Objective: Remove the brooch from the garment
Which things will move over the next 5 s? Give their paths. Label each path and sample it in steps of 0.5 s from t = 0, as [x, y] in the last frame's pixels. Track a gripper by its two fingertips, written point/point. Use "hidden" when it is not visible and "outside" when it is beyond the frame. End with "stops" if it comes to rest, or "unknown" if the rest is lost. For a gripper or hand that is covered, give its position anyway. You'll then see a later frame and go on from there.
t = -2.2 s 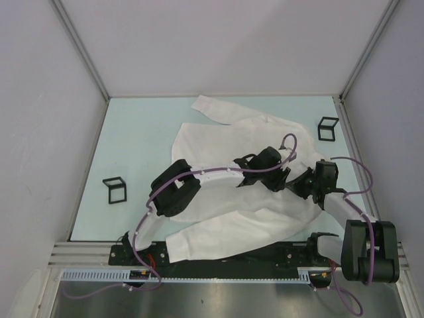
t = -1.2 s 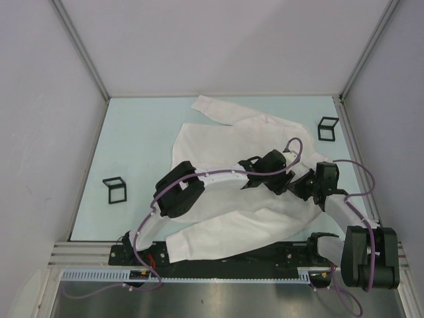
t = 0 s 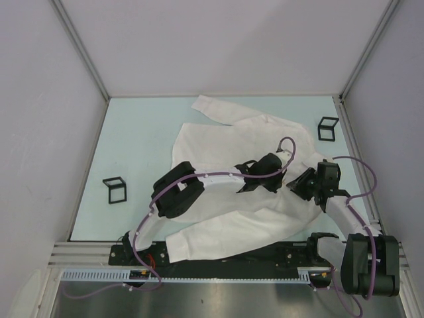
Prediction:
robot's left gripper: [280, 186]/[280, 186] [280, 186]/[281, 186] [274, 186]/[281, 190] [270, 175]/[277, 175] [271, 181]/[278, 180] [275, 179]/[283, 177] [275, 179]/[282, 178] [278, 180]/[279, 180] [275, 182]/[278, 182] [272, 180]/[280, 180] [276, 179]/[279, 179]
robot's right gripper: [288, 185]/[291, 188] [286, 185]/[290, 190] [286, 182]/[291, 186] [283, 181]/[286, 183] stops

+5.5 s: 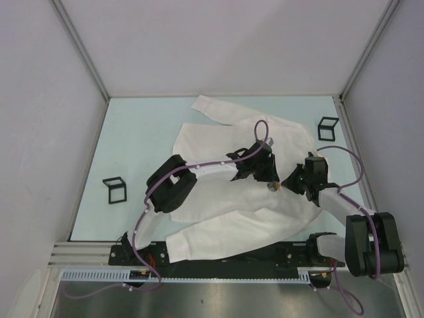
robot's right gripper: [283, 183]/[283, 183] [282, 183]/[282, 183] [282, 181]/[282, 181] [280, 182]/[280, 182] [279, 181]/[279, 181] [277, 180]/[277, 180] [275, 180]/[275, 180] [278, 181]/[278, 181] [281, 181]/[281, 181] [290, 181]/[290, 181] [290, 187]/[290, 187]

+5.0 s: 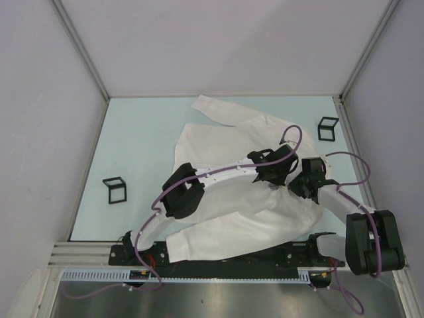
robot's left gripper: [281, 181]/[281, 181] [277, 185]/[277, 185] [277, 190]/[277, 190] [276, 191]/[276, 191] [266, 188]/[276, 193] [268, 192]/[278, 195] [270, 193]/[275, 193] [273, 190]/[278, 190] [272, 191]/[277, 191] [271, 192]/[277, 193] [271, 194]/[276, 195]

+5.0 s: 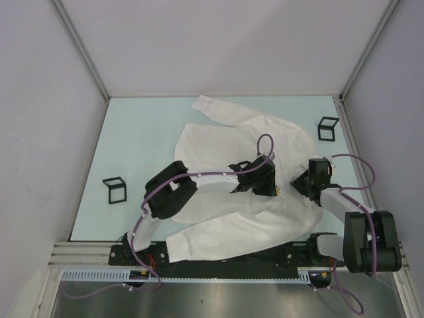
star-shaped brooch: [277, 191] [278, 190] [279, 190] [278, 189] [275, 192] [274, 194] [269, 199] [254, 186] [239, 170] [232, 166] [228, 164]
robot's left gripper: [271, 194]/[276, 194] [273, 193]/[276, 194] [275, 192]/[277, 192] [276, 190]/[276, 190] [272, 194]/[272, 194] [272, 195]/[272, 195] [266, 200]/[266, 200] [257, 189]/[257, 189] [234, 173]/[234, 173] [229, 169]/[229, 169] [224, 167]/[224, 167]
robot's right gripper: [293, 183]/[293, 183] [293, 183]/[293, 183] [293, 183]/[293, 183] [293, 183]/[293, 183] [293, 183]/[293, 183] [293, 183]/[293, 184] [293, 183]/[293, 184] [292, 183]/[294, 184] [263, 174]/[272, 175] [231, 191]/[239, 186] [226, 185]/[232, 179]

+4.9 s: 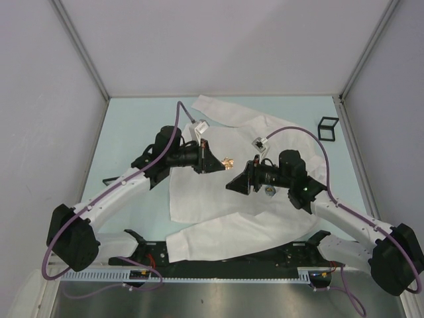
robot's left gripper: [224, 167]/[224, 167] [226, 169]/[226, 169] [227, 169]/[227, 169] [227, 169]/[227, 169] [227, 170]/[227, 170] [228, 171]/[228, 171] [229, 172]/[229, 172] stops
robot's right gripper: [226, 186]/[232, 180] [230, 174]/[236, 170] [232, 170]/[236, 168] [232, 168]/[236, 166] [231, 167]/[235, 166] [230, 168]/[235, 166] [233, 168]/[238, 165] [232, 167]/[235, 166] [232, 169]/[233, 168] [231, 169]/[232, 169] [230, 173]/[233, 172]

